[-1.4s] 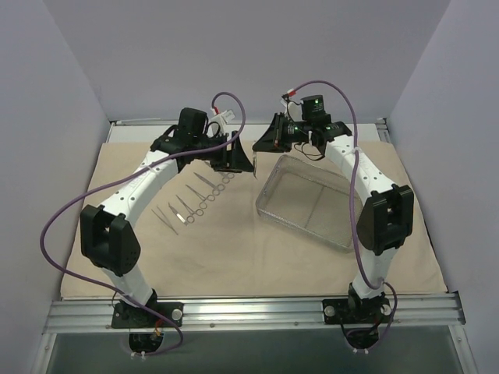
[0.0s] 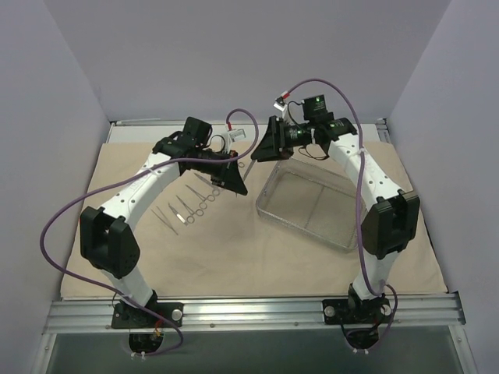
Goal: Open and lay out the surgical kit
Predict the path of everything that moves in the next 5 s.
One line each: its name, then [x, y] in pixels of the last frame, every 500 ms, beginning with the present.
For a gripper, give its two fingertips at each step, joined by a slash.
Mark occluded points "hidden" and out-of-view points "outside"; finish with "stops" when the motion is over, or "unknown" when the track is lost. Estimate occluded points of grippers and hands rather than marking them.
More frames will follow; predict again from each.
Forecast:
metal tweezers: [247, 172] [245, 182] [247, 176] [255, 153] [260, 141] [265, 129] [265, 126] [265, 125] [246, 134] [199, 174] [155, 222]
robot's left gripper: [247, 192]/[247, 192] [249, 196]/[249, 196] [228, 184]/[241, 182] [225, 163]/[242, 158] [247, 156]/[255, 131] [266, 141]/[265, 114] [267, 136]/[264, 116] [269, 122]/[268, 120] [262, 120]/[262, 120] [179, 193]/[179, 193] [151, 224]/[151, 224]
robot's right gripper: [251, 157]/[257, 159] [250, 167]/[252, 168] [253, 160]/[255, 160] [267, 141]/[269, 142] [279, 117]/[281, 119] [280, 120]/[282, 121] [278, 120]/[280, 122] [279, 122]/[280, 124] [272, 121]/[286, 133] [288, 135]/[317, 143] [293, 147]/[323, 152]

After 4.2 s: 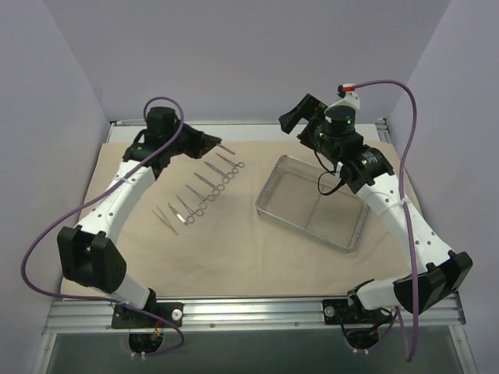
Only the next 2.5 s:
metal tweezers: [223, 147] [179, 196] [154, 226] [157, 229] [157, 236] [157, 236]
robot's left gripper: [220, 140]/[220, 140] [158, 217]/[158, 217] [154, 227]/[154, 227] [156, 230]/[156, 230] [153, 236]/[158, 232] [146, 236]/[160, 227]
robot's right gripper: [281, 118]/[307, 132] [289, 146]/[319, 152] [297, 146]/[328, 151] stops

